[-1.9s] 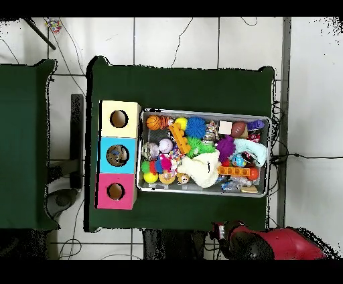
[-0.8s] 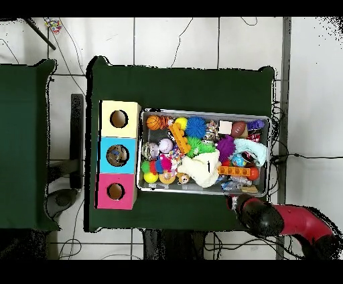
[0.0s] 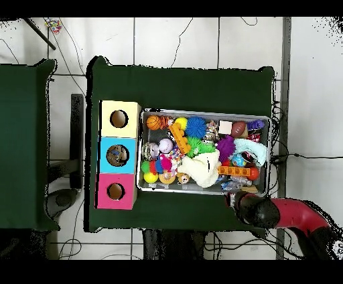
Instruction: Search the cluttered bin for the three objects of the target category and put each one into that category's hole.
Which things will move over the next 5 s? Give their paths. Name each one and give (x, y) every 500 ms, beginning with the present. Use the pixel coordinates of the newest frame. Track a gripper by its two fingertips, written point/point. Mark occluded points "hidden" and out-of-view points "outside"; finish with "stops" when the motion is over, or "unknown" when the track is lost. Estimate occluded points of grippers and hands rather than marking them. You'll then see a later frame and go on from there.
robot gripper: (224, 189)/(225, 201) (225, 189)/(225, 201) (226, 190)/(226, 202) (224, 184)/(225, 196) (223, 176)/(223, 188) (224, 170)/(223, 183) (225, 168)/(223, 181) (227, 166)/(223, 178) (227, 167)/(224, 180) (227, 171)/(230, 179) (228, 178)/(242, 179)

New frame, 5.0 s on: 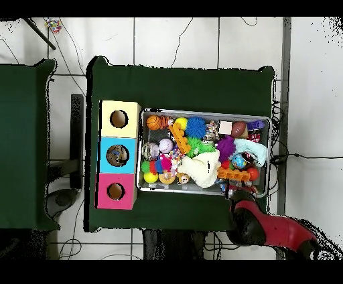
robot gripper: (228, 178)/(242, 179) (228, 184)/(244, 185) (228, 184)/(244, 185) (228, 182)/(244, 184) (229, 181)/(244, 183) (230, 181)/(244, 182) (233, 183)/(241, 186) (235, 186)/(236, 192) (231, 185)/(226, 195) (220, 185)/(214, 195) (213, 186)/(207, 197)

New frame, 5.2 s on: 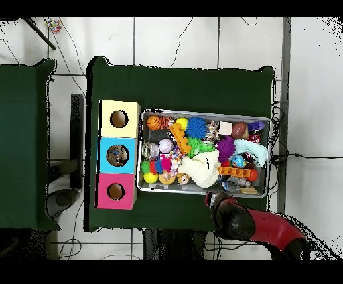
orange toy brick: (234, 173) (234, 173) (234, 173) (235, 173) (235, 175) (237, 179) (238, 180) (238, 180) (238, 179) (238, 178) (234, 177)
robot gripper: (211, 186)/(206, 198) (217, 179)/(212, 191) (224, 169)/(218, 182) (225, 161)/(219, 174) (227, 162)/(220, 175) (252, 177)/(243, 188) (255, 178)/(244, 188) (256, 180)/(244, 189) (259, 180)/(244, 187) (258, 179)/(243, 187) (250, 179)/(235, 186)

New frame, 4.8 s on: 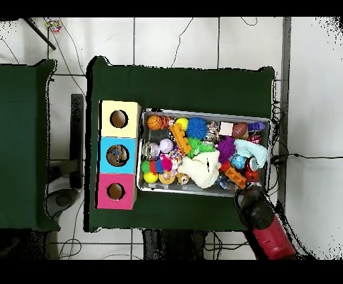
orange toy brick: (236, 178) (230, 174) (225, 174) (215, 172) (201, 170) (190, 167) (190, 164) (202, 164) (196, 182) (195, 185) (195, 185)
cream cloth: (202, 169) (202, 169) (200, 168) (197, 165) (196, 162) (198, 159) (199, 158) (199, 159) (200, 163) stops
robot gripper: (254, 179)/(238, 186) (241, 178)/(226, 185) (235, 178)/(219, 185) (223, 178)/(207, 185) (205, 176)/(190, 183) (186, 173)/(171, 180) (174, 169)/(164, 179) (196, 176)/(188, 186) (250, 180)/(243, 191) (265, 193)/(257, 203) (256, 213)/(250, 223)

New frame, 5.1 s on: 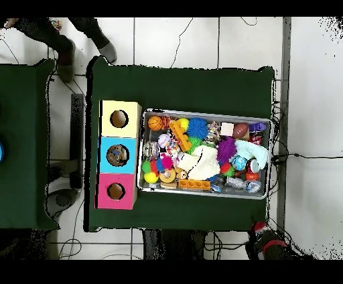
robot gripper: (254, 218)/(248, 228) (251, 225)/(245, 236) (257, 238)/(251, 249) (246, 227)/(240, 238) (236, 210)/(235, 222) (235, 200)/(236, 213) (242, 181)/(242, 195) (246, 163)/(245, 177) (246, 156)/(245, 170) (244, 168)/(244, 181) (247, 182)/(247, 194)

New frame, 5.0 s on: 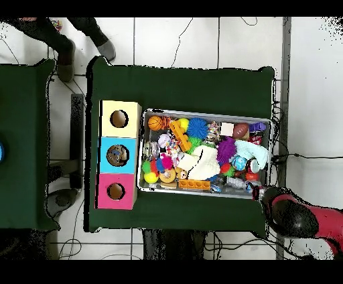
robot gripper: (247, 182)/(247, 194) (249, 185)/(251, 194) (253, 182)/(263, 186) (254, 181)/(270, 183) (254, 181)/(270, 183) (254, 182)/(270, 183) (253, 183)/(270, 184) (252, 189)/(269, 190) (247, 199)/(259, 201) (239, 207)/(241, 216) (237, 204)/(238, 215)

